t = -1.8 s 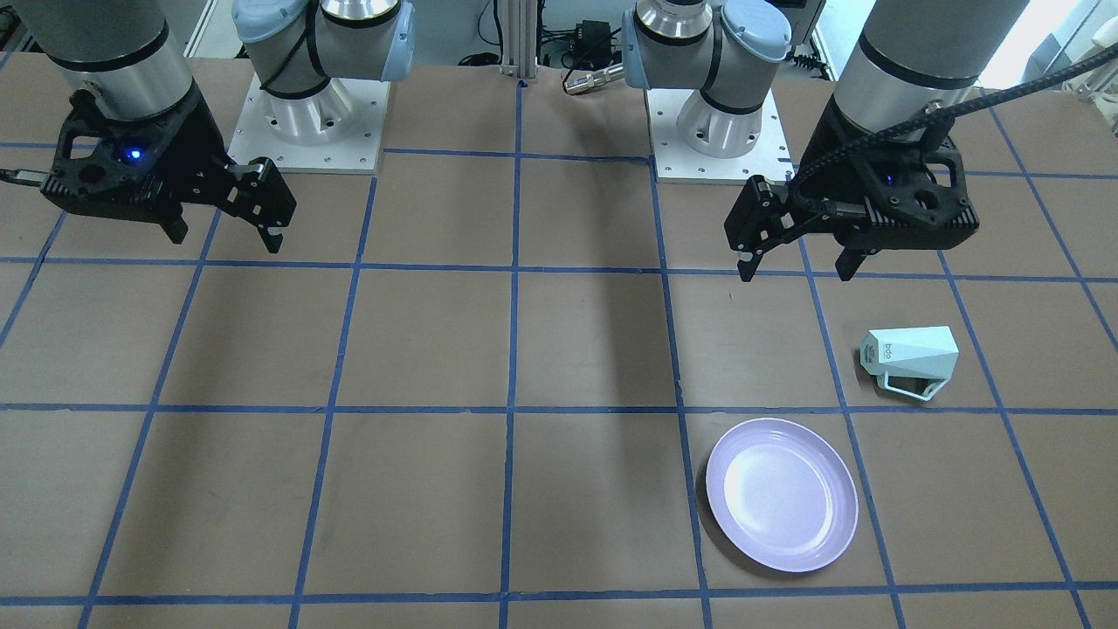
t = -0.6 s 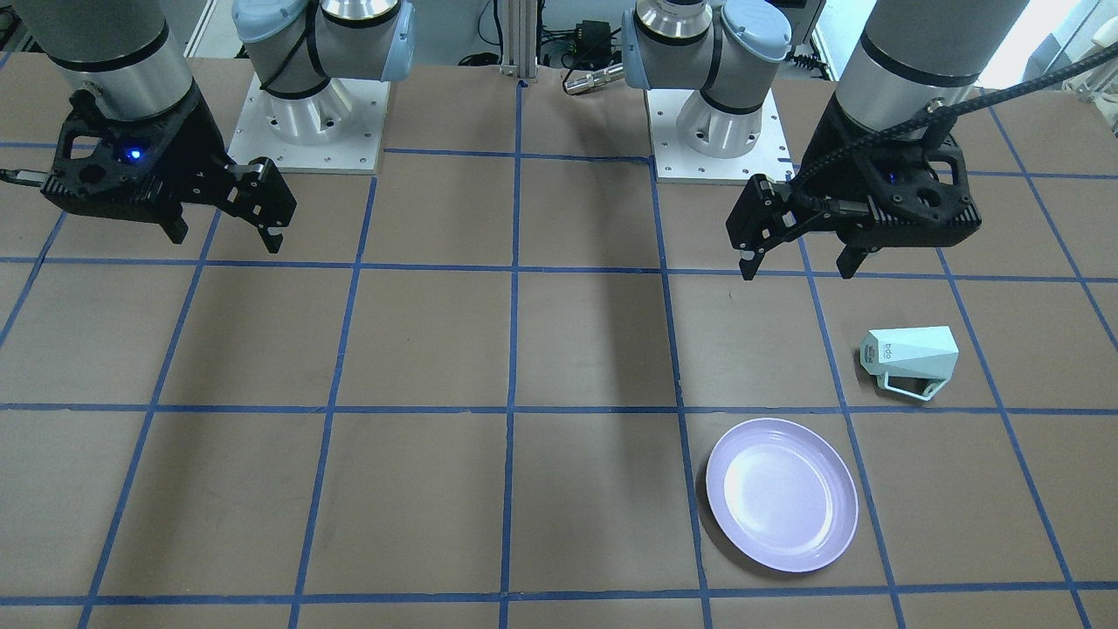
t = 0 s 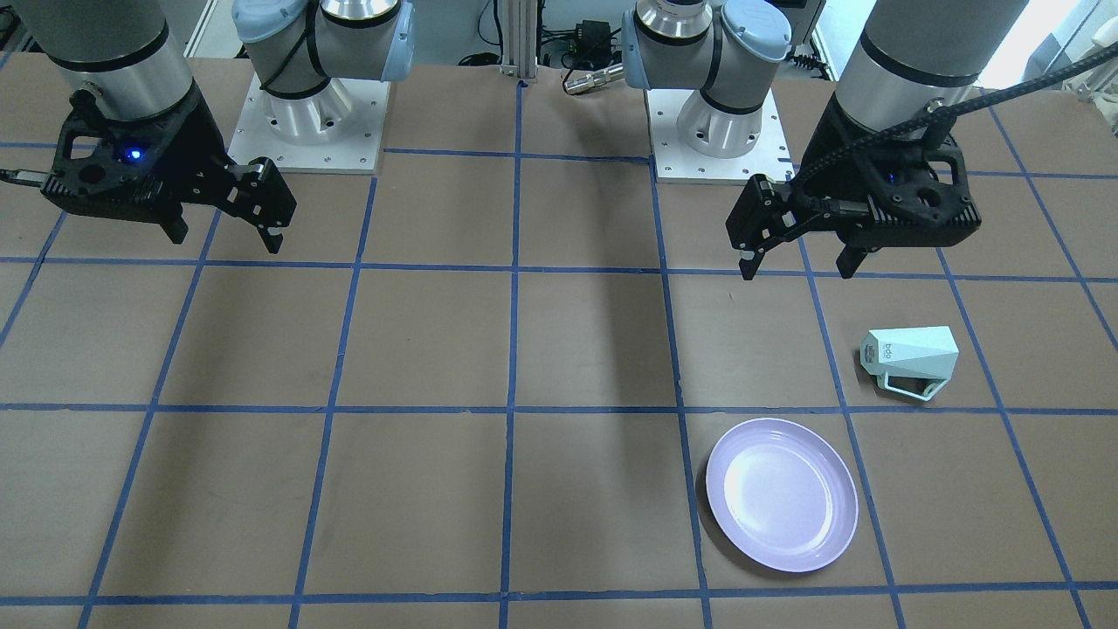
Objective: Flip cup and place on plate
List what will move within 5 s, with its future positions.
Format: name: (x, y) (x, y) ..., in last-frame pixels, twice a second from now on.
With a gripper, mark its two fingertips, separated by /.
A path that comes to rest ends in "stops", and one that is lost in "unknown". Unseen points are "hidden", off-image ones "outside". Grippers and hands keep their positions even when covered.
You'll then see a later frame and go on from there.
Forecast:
robot's left gripper: (836, 274)/(747, 275) (837, 274)/(748, 275) (831, 273)/(744, 273) (858, 276)/(772, 273) (934, 278)/(845, 268) (1016, 270)/(927, 256) (1089, 249)/(1007, 237) (1116, 244)/(1054, 239) (1097, 270)/(1048, 265) (1069, 299)/(1029, 293) (1048, 321)/(1018, 311)

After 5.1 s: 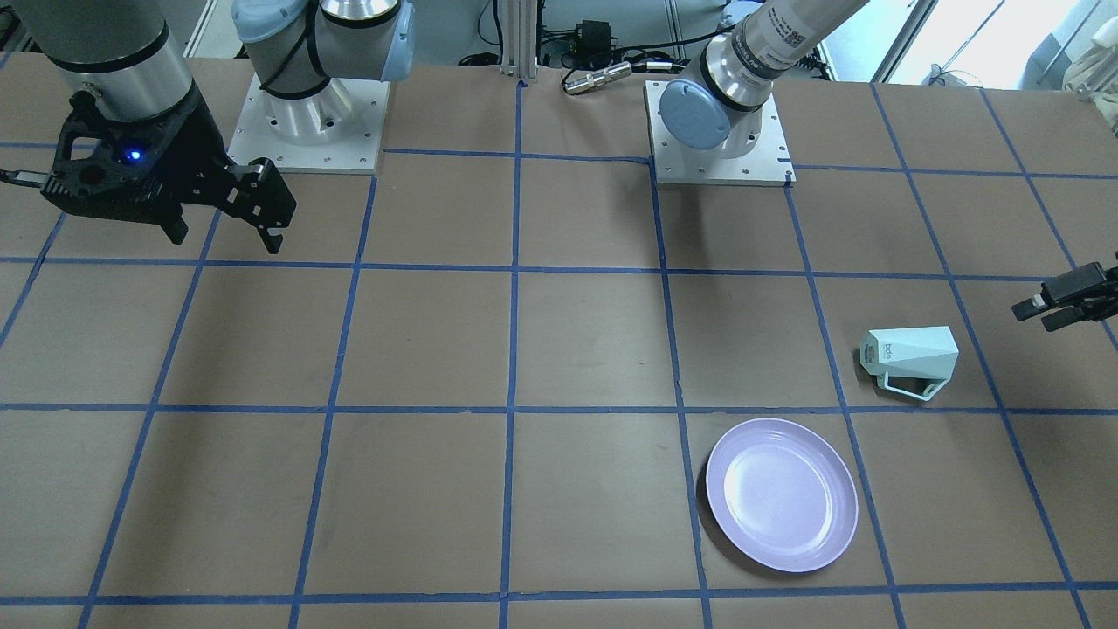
robot's left gripper: (1043, 326)/(1016, 315) (1018, 344)/(998, 328) (991, 347)/(982, 328) (972, 350)/(970, 328) (953, 354)/(957, 329) (938, 352)/(947, 326) (926, 355)/(937, 327) (916, 355)/(929, 326) (906, 358)/(920, 328) (905, 358)/(918, 329) (901, 354)/(907, 339)

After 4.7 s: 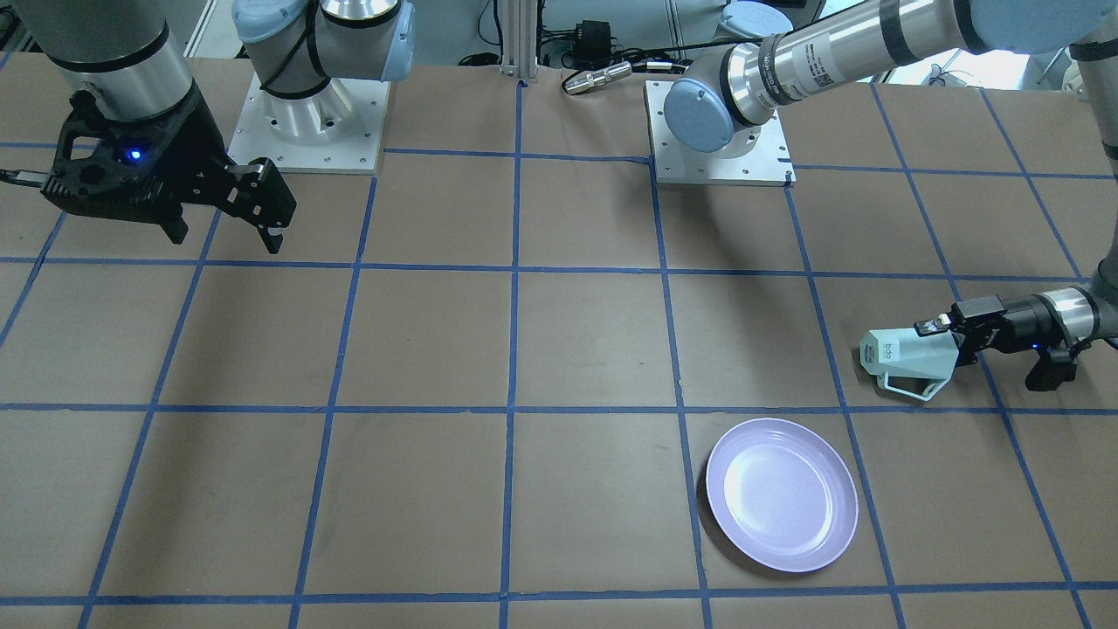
mint green faceted cup: (910, 358) (910, 358) (912, 358) (917, 358) (922, 358) (924, 357) (927, 356) (930, 353) (934, 351) (918, 356) (877, 370)
robot's left gripper: (904, 358)/(916, 330) (901, 350)/(903, 345) (900, 350)/(901, 345) (902, 349)/(904, 345) (910, 346)/(911, 344) (911, 347)/(912, 344) (913, 343)/(913, 341) (921, 342)/(921, 339) (921, 340)/(921, 338) (899, 339)/(897, 337) (848, 350)/(845, 349)

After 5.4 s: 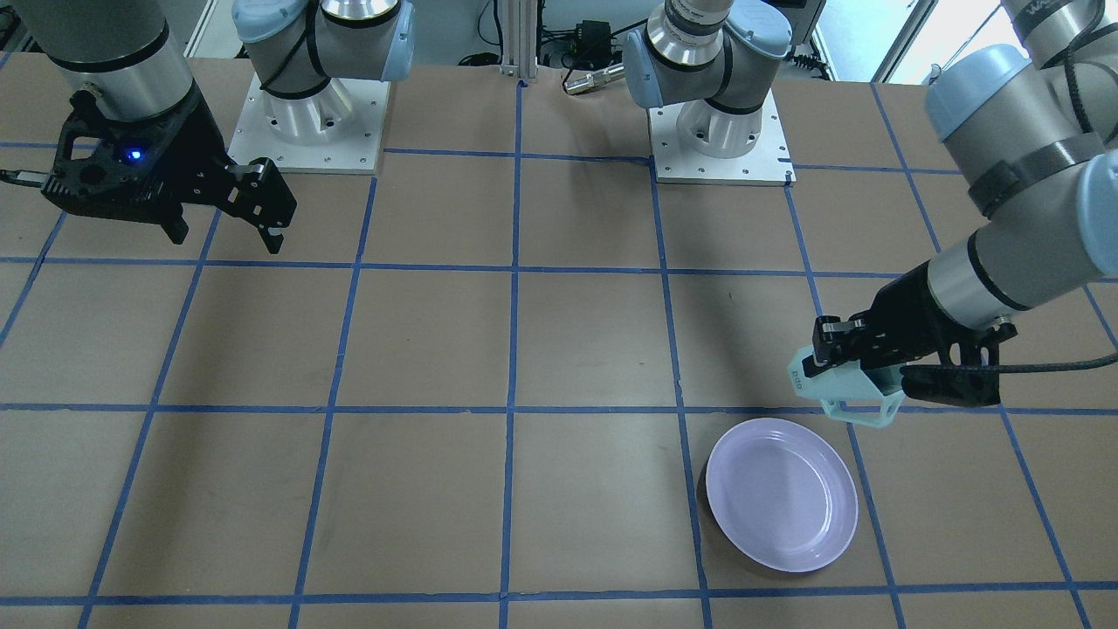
mint green faceted cup: (845, 381) (828, 422) (821, 442) (814, 459) (807, 467) (799, 476) (792, 482) (789, 480) (792, 478) (799, 475) (805, 474)
robot's left gripper: (813, 370)/(808, 369) (792, 404)/(787, 403) (787, 426)/(782, 424) (780, 443)/(775, 441) (776, 462)/(771, 460) (765, 469)/(760, 467) (760, 469)/(754, 467) (763, 471)/(745, 464) (784, 474)/(726, 452) stops

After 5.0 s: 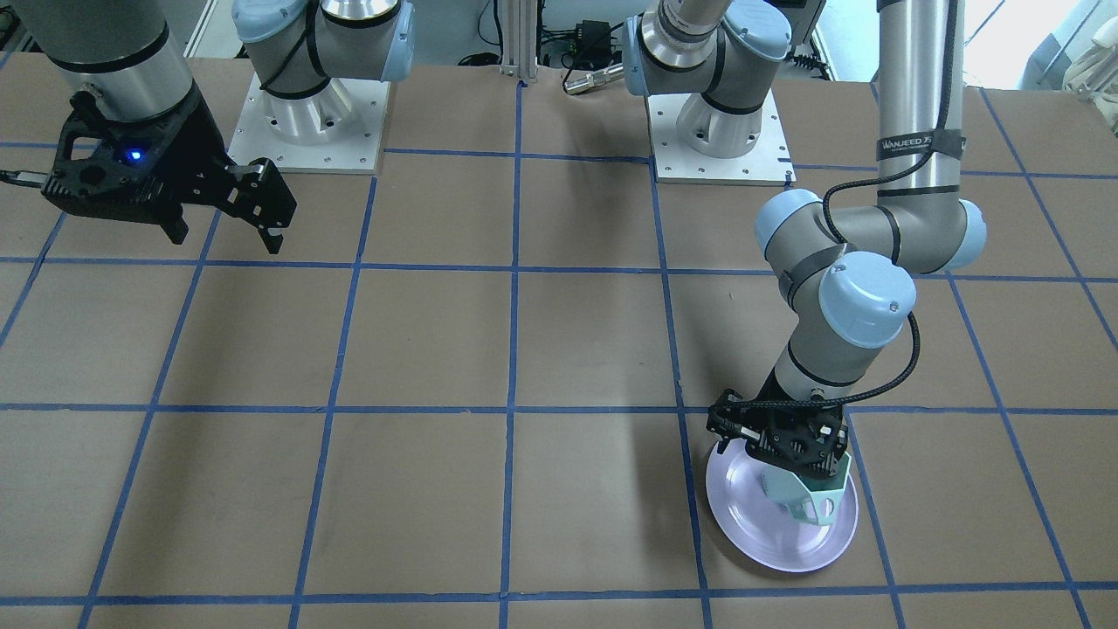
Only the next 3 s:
robot's left gripper: (790, 472)/(723, 450) (785, 449)/(716, 427) (792, 405)/(718, 385) (811, 307)/(729, 291) (816, 257)/(732, 251) (808, 259)/(724, 256) (806, 264)/(721, 261)

